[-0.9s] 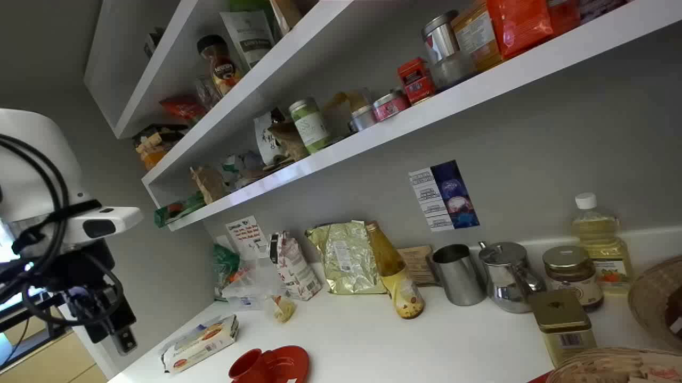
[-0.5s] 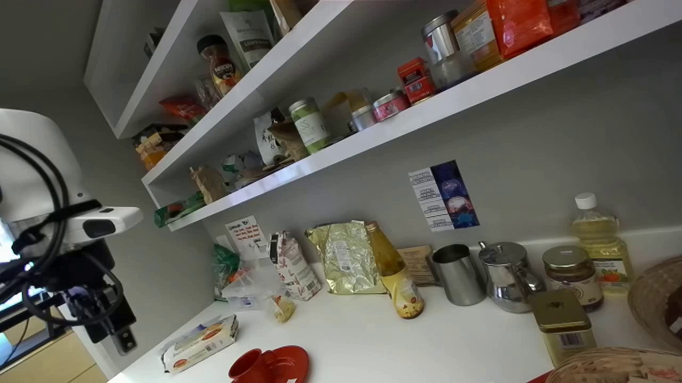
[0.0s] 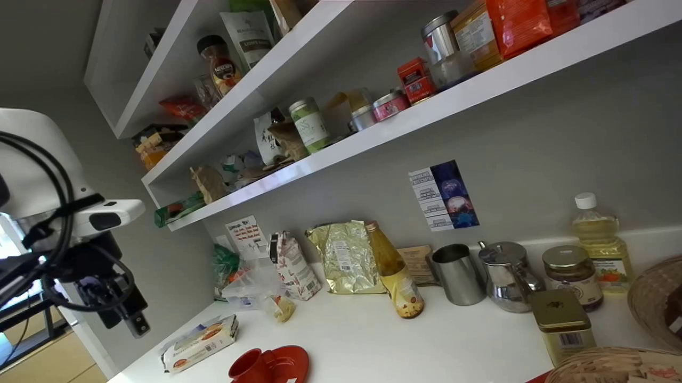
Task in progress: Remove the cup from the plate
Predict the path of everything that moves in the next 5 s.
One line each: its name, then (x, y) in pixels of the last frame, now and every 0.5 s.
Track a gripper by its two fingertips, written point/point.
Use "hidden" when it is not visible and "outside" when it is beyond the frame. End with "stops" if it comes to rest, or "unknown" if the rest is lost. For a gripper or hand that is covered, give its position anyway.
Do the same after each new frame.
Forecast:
red cup: (250, 369) (250, 369) (250, 369) (250, 369) (250, 369) (250, 369) (250, 369) (253, 369) (258, 368) (265, 365) (277, 348)
gripper: (144, 336)/(118, 327) (190, 298)/(168, 297) (208, 313)/(191, 314) (219, 331)/(204, 329) (239, 342)/(226, 335) (261, 353)/(247, 343) (268, 370)/(253, 360) (271, 378)/(259, 371) (269, 382)/(268, 381) (276, 380)/(275, 379) (288, 362)/(286, 361)

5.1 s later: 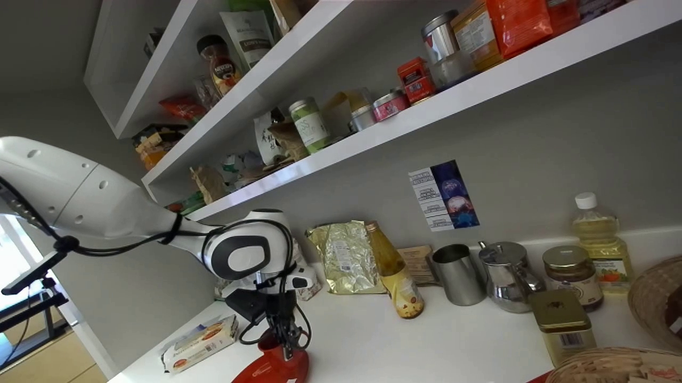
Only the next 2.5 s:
red cup: (278, 346) (288, 358) (298, 369) (303, 374) (306, 378) (308, 380)
gripper: (289, 362)/(288, 361) (297, 376)/(295, 374) outside outside outside outside

